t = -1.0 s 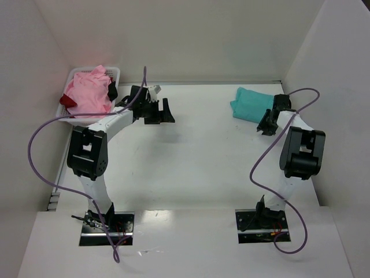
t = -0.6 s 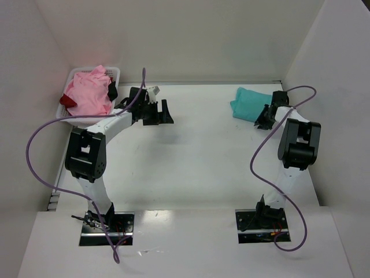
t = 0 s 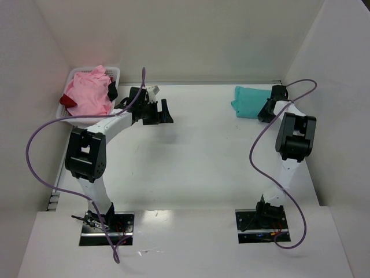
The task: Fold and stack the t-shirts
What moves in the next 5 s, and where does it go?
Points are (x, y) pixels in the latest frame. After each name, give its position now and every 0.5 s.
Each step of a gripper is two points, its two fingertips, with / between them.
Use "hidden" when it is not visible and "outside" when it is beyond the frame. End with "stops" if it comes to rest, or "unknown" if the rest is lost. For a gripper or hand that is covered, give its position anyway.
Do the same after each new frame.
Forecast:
folded teal t-shirt: (253, 103) (252, 99) (253, 99) (256, 98) (257, 98) (259, 98) (260, 98) (266, 98) (270, 98) (267, 98) (267, 98)
robot's right gripper: (260, 119)/(263, 121) (262, 110)/(271, 116) (224, 85)/(239, 88) (230, 102)/(245, 103) (234, 103)/(249, 103) (237, 100)/(251, 101) (245, 99)/(259, 101) (250, 99)/(264, 101) (254, 99)/(270, 102) (248, 88)/(265, 92) (274, 112)/(287, 119)

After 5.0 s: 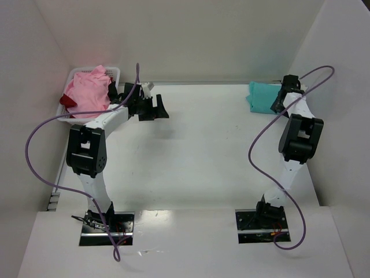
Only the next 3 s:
robot's right gripper: (277, 113)/(289, 119) (281, 119)/(283, 120) (284, 122)/(285, 123) (286, 116)/(288, 117) (284, 112)/(287, 113) (283, 114)/(286, 115) (281, 111)/(288, 114)

